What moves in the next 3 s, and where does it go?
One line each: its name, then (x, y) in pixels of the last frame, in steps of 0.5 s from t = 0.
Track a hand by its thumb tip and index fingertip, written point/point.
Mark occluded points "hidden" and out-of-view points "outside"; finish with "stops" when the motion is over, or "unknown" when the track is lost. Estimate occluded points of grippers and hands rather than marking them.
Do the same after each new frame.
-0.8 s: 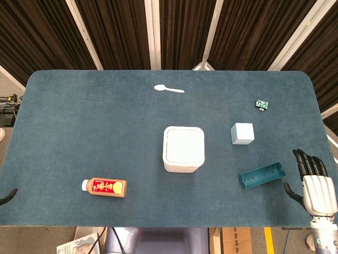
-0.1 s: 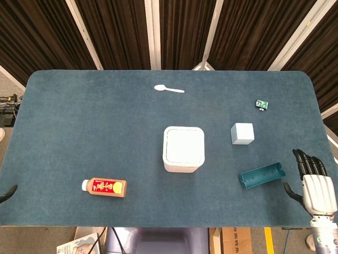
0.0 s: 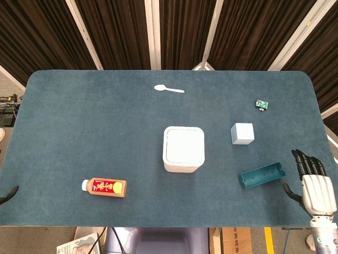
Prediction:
right robot hand: (284, 184)/(293, 151) (271, 178)/(278, 144) (250, 172)/(242, 146) (228, 173)/(214, 152) (212, 175)/(197, 155) (204, 176)/(188, 157) (202, 176)/(187, 158)

